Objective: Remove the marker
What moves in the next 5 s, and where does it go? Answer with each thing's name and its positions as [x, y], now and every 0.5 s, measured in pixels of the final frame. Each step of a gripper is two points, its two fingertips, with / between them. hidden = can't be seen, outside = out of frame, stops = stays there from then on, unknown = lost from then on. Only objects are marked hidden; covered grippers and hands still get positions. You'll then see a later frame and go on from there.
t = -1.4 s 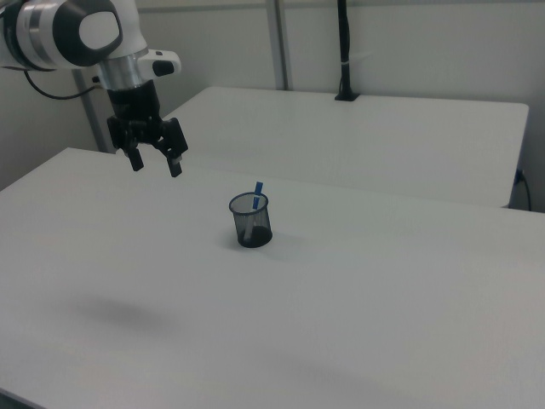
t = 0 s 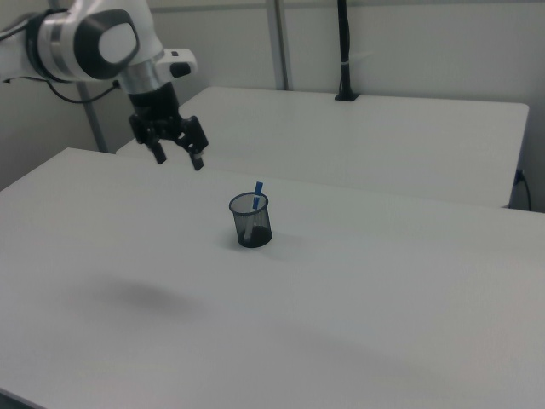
blue and white marker: [253, 211] [253, 211] [253, 211] [253, 212] [254, 212] [255, 207] [259, 197] [257, 193] [255, 188] [253, 184] [232, 199]
gripper: [200, 167]/[166, 162] [238, 163]/[205, 158] [260, 174]/[228, 170] [276, 181]/[247, 178] [274, 191]/[256, 189] [269, 190]/[262, 189] [269, 173]/[262, 172] [271, 180]/[258, 178] [266, 185]/[260, 184] [261, 157]/[255, 156] [239, 150]/[233, 149]

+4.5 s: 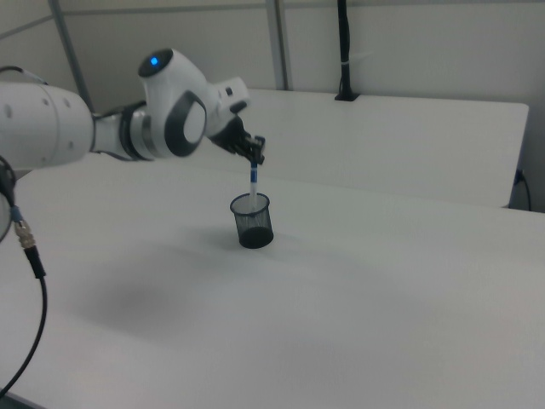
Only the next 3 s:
blue and white marker: [254, 183] [233, 198] [213, 213] [193, 228] [193, 240] stops
gripper: [262, 160]/[256, 159] [241, 148]/[235, 147] [212, 174]/[206, 174] [205, 204]/[199, 203] [206, 206]/[185, 203] [200, 191]/[172, 189] [180, 173]/[149, 171]

